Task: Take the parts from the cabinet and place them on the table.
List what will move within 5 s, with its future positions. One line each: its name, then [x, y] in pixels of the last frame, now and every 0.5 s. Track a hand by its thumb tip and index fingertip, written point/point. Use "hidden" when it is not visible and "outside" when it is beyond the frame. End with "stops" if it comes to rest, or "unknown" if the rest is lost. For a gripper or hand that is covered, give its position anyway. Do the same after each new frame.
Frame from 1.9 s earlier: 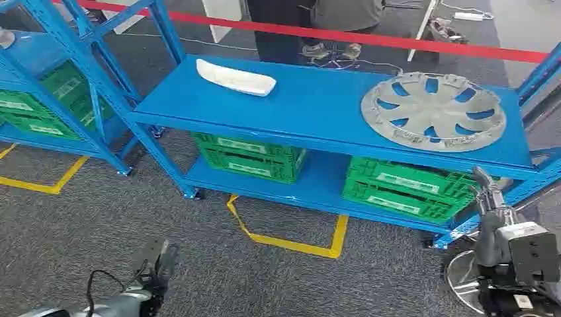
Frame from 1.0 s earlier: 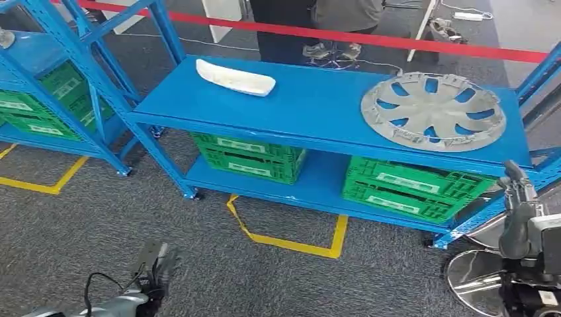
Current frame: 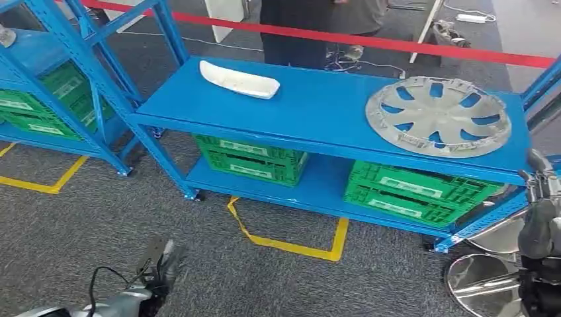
grey wheel hubcap: [438, 116] [415, 118] [412, 130] [405, 138] [412, 143] [418, 146] [417, 148] [412, 148] [407, 148] stops
right robot hand: [541, 201]/[531, 151] [535, 199]/[525, 148] [534, 200]/[524, 149] [530, 197]/[518, 146] [527, 193]/[512, 144] [528, 192]/[513, 144] [522, 188]/[508, 143] [500, 185]/[504, 147] [478, 183]/[499, 150] [458, 185]/[491, 153] [445, 202]/[470, 154]

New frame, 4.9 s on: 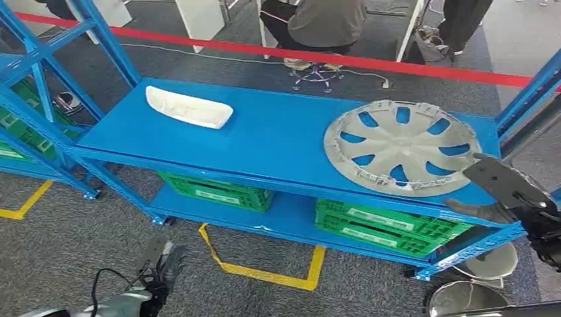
grey wheel hubcap: [403, 148] [403, 148] [403, 148] [403, 148] [403, 148] [403, 148] [403, 148] [403, 148] [403, 148] [399, 150] [390, 154]
left robot hand: [183, 246]/[182, 255] [185, 245]/[186, 253] [186, 244]/[186, 252] [188, 243]/[190, 251] [189, 243]/[191, 251] [192, 243]/[194, 251] stops
right robot hand: [446, 202]/[474, 155] [439, 203]/[452, 151] [436, 209]/[439, 161] [433, 217]/[430, 170] [433, 213]/[423, 168] [430, 206]/[423, 162] [416, 201]/[405, 156] [400, 204]/[387, 160] [384, 207]/[368, 165] [370, 212]/[356, 170] [356, 216]/[344, 174]

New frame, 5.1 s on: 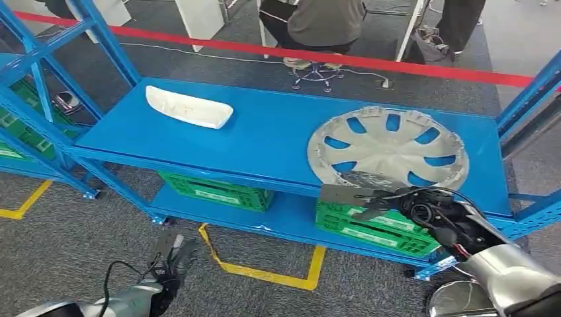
grey wheel hubcap: [388, 155] [373, 161] [370, 162] [370, 162] [370, 161] [370, 158] [372, 154] [375, 139] [378, 124] [392, 100] [375, 101]
right robot hand: [353, 217]/[341, 175] [333, 219]/[319, 178] [329, 215]/[314, 179] [334, 209]/[316, 180] [339, 203]/[320, 180] [345, 197]/[330, 180] [351, 190]/[335, 172] [360, 164]/[347, 141] [369, 137]/[359, 110] [395, 109]/[405, 81] [388, 97]/[406, 69]

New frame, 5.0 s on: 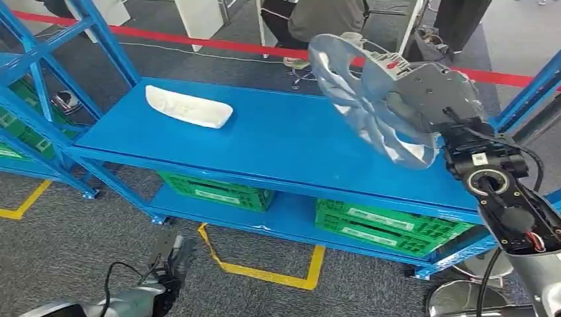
grey wheel hubcap: [375, 101] [374, 93] [331, 104] [316, 110] [297, 112] [273, 115] [259, 140] [280, 180] [281, 186] [283, 187] [286, 187]
right robot hand: [388, 97]/[406, 69] [385, 90]/[404, 61] [360, 98]/[374, 64] [348, 103]/[361, 68] [341, 110]/[354, 73] [335, 117]/[346, 78] [318, 144]/[325, 107] [327, 190]/[322, 152] [327, 198]/[324, 160] [329, 200]/[328, 162] [330, 201]/[329, 163]

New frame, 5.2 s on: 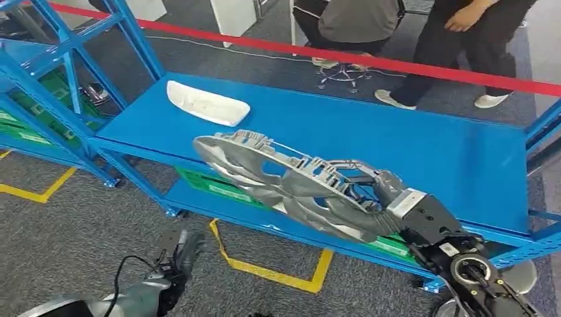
grey wheel hubcap: [287, 187] [284, 191] [282, 195] [282, 198] [286, 197] [289, 196] [290, 196] [292, 195] [300, 194] [295, 191] [301, 189]
left robot hand: [198, 233]/[202, 241] [193, 232]/[198, 240] [188, 232]/[194, 239] [186, 233]/[192, 240] [188, 238]/[194, 244] [189, 242]/[195, 247] [189, 244]/[195, 249] [189, 246]/[195, 251] [195, 245]/[202, 248] [193, 244]/[196, 250] [192, 244]/[197, 249]
right robot hand: [330, 201]/[329, 163] [328, 206]/[326, 167] [326, 211]/[323, 171] [327, 213]/[323, 173] [331, 213]/[328, 172] [334, 213]/[332, 172] [337, 214]/[335, 173] [339, 215]/[337, 173] [345, 214]/[345, 173] [342, 210]/[342, 170] [346, 208]/[346, 168]

